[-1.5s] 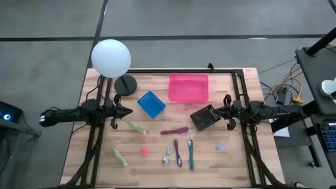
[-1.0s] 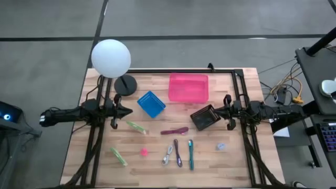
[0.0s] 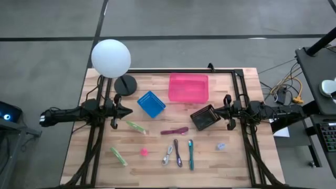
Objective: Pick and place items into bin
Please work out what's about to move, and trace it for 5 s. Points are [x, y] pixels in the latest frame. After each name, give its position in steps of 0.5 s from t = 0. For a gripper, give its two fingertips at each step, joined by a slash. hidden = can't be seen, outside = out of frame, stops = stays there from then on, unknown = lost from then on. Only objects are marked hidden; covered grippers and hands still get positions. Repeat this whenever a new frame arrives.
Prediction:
robot's left gripper: [133, 112]/[133, 112] [133, 112]/[133, 112] [133, 112]/[133, 112] [133, 112]/[133, 112] [133, 111]/[133, 111] [120, 99]/[120, 99] [125, 96]/[124, 102] [139, 94]/[136, 101] [150, 105]/[148, 112] [149, 114]/[147, 121] [141, 123]/[139, 129]
robot's right gripper: [213, 111]/[213, 111] [213, 111]/[213, 111] [213, 111]/[213, 111] [214, 110]/[214, 110] [216, 107]/[216, 107] [216, 100]/[216, 100] [217, 97]/[217, 97] [217, 97]/[217, 97] [216, 98]/[216, 98] stops

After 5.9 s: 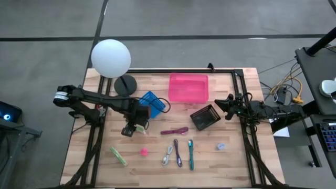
green and white packet: [136, 128] [136, 128] [136, 128] [137, 128] [139, 127] [150, 122] [156, 115] [156, 108] [155, 103] [154, 103] hidden
robot's left gripper: [137, 123]/[135, 129] [135, 122]/[132, 128] [136, 123]/[134, 129] [137, 124]/[136, 128] [137, 126]/[136, 126] [147, 122]/[147, 123] [153, 112]/[153, 113] [155, 104]/[154, 105] [153, 99]/[153, 100] stops

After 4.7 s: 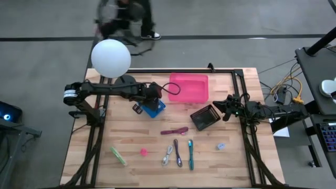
robot's left gripper: [151, 100]/[151, 100] [151, 100]/[151, 101] [155, 98]/[153, 100] [155, 95]/[151, 99] [150, 100]/[147, 106] [126, 127]/[124, 134] [119, 142]/[116, 149] [119, 151]/[115, 157] stops

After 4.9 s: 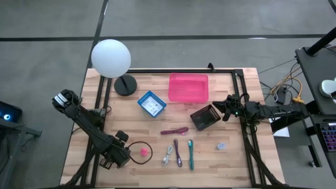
green and white packet: [119, 156] hidden hidden [127, 156] [135, 147] [143, 138] [149, 125] [155, 109] [155, 106] stops
robot's left gripper: [118, 151]/[115, 157] [118, 153]/[116, 155] [117, 153]/[117, 154] [122, 152]/[121, 152] [128, 149]/[128, 150] [138, 137]/[138, 138] [143, 121]/[143, 122] [149, 102]/[149, 102] stops

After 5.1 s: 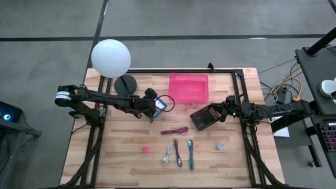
robot's left gripper: [151, 101]/[151, 101] [151, 99]/[151, 100] [152, 101]/[151, 103] [151, 99]/[148, 104] [150, 97]/[148, 104] [162, 108]/[162, 115] stops
robot's right gripper: [210, 105]/[210, 105] [210, 105]/[210, 105] [210, 105]/[210, 105] [210, 105]/[210, 105] [210, 105]/[210, 105] [211, 101]/[211, 100] [212, 110]/[210, 108] [214, 123]/[210, 118] [215, 143]/[212, 136] [222, 154]/[218, 146] [222, 150]/[219, 143]

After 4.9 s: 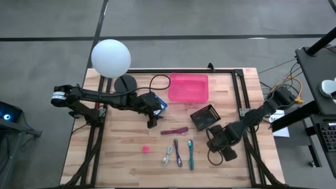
small light blue sharpener: hidden hidden hidden hidden [205, 122] hidden hidden [212, 117] [212, 117] hidden hidden
robot's left gripper: [162, 109]/[163, 117] [162, 109]/[163, 117] [162, 109]/[162, 117] [161, 109]/[162, 116] [161, 109]/[162, 116] [161, 109]/[162, 116] [161, 109]/[162, 116] [161, 109]/[162, 116] [161, 109]/[162, 116] [158, 125]/[159, 131] [151, 135]/[155, 139]
robot's right gripper: [222, 151]/[218, 144] [223, 148]/[219, 142] [223, 149]/[221, 146] [214, 143]/[213, 140] [207, 124]/[208, 121] [205, 112]/[207, 110] [209, 116]/[211, 113] [208, 117]/[212, 112] [203, 113]/[207, 108] [205, 104]/[208, 97] [206, 105]/[209, 99]

